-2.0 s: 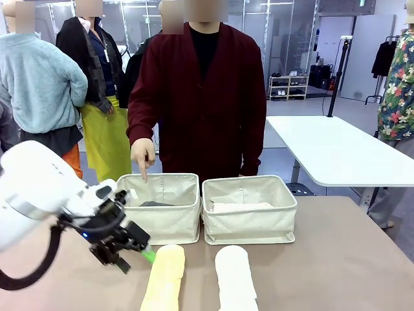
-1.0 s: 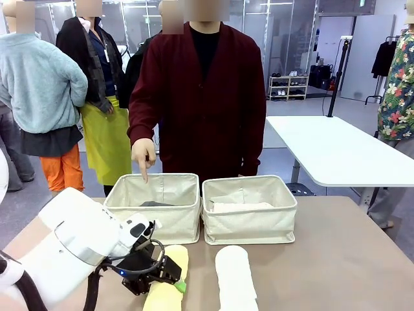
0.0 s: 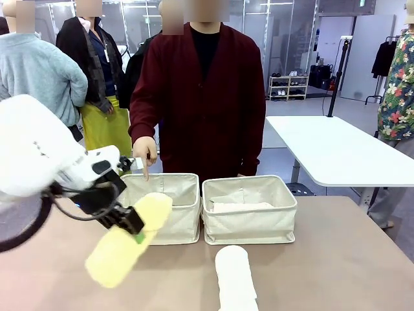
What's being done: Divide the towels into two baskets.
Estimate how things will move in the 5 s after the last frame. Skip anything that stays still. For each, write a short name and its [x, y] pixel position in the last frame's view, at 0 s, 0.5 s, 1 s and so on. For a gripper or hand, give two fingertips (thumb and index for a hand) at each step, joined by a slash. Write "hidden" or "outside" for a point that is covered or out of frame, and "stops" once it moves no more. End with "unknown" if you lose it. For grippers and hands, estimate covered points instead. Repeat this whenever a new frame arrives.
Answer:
rolled yellow towel: [128, 240] [94, 238] [105, 217] [131, 190] [148, 182] [156, 192] [158, 197] stops
hand on the left: [153, 161]/[147, 180] [154, 160]/[147, 179] [154, 160]/[147, 179] [154, 160]/[147, 179] [157, 161]/[150, 179] [160, 156]/[153, 173] [166, 175]/[160, 185] [159, 178]/[153, 189] [159, 179]/[153, 190] [160, 180]/[155, 191] [164, 181]/[159, 192]
robot's left gripper: [139, 242]/[131, 240] [106, 245]/[103, 237] [110, 238]/[110, 228] [135, 194]/[139, 185] [148, 191]/[153, 178] [151, 191]/[154, 173] [151, 192]/[154, 171] [152, 193]/[155, 172] [145, 181]/[146, 160] [99, 166]/[97, 154] [13, 168]/[22, 170]

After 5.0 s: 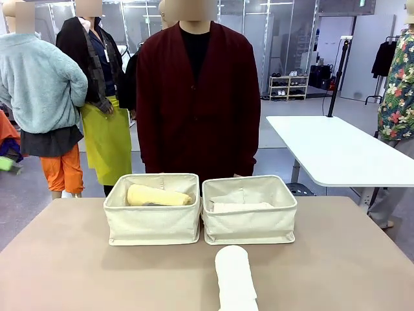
rolled white towel: [236, 284] [236, 284] [236, 284] [236, 284] [236, 284] [236, 284] [236, 284] [235, 284] [231, 284] [228, 285] [245, 275]
hand on the left: [164, 181]/[159, 192] [171, 179]/[166, 190] [178, 178]/[172, 189] [181, 176]/[176, 188] [180, 176]/[174, 187] [177, 177]/[171, 188] [168, 177]/[163, 189] stops
hand on the right: [234, 181]/[239, 192] [236, 180]/[241, 191] [240, 164]/[245, 175] [250, 155]/[258, 170] [252, 159]/[263, 176] [249, 161]/[260, 176] [245, 161]/[256, 178] stops
robot's left gripper: [13, 168]/[22, 170] outside outside stops
robot's right gripper: outside outside outside outside outside [352, 251]/[339, 224] [292, 252]/[268, 230] [261, 284]/[233, 268] [247, 297]/[225, 285] [235, 294]/[225, 289] [237, 283]/[226, 277]

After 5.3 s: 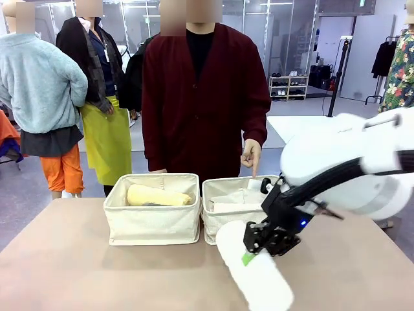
rolled white towel: [254, 269] [286, 254] [277, 232] [268, 211] [256, 197] [247, 190] [248, 197] [245, 198] stops
hand on the right: [243, 159]/[254, 178] [242, 161]/[253, 178] [242, 161]/[252, 179] [241, 162]/[251, 180] [240, 167]/[248, 183] [237, 175]/[243, 186] [233, 182]/[238, 192] stops
robot's right gripper: [255, 266]/[242, 264] [283, 246]/[277, 254] [283, 240]/[282, 252] [275, 215]/[275, 227] [248, 180]/[248, 190] [245, 173]/[246, 189] [244, 166]/[246, 187] [247, 165]/[249, 188] stops

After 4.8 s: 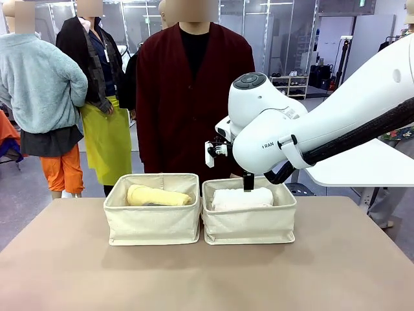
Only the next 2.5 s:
robot's right gripper: [246, 166]/[247, 188] [265, 165]/[262, 187] [333, 189]/[324, 203] [389, 207]/[390, 198] outside outside

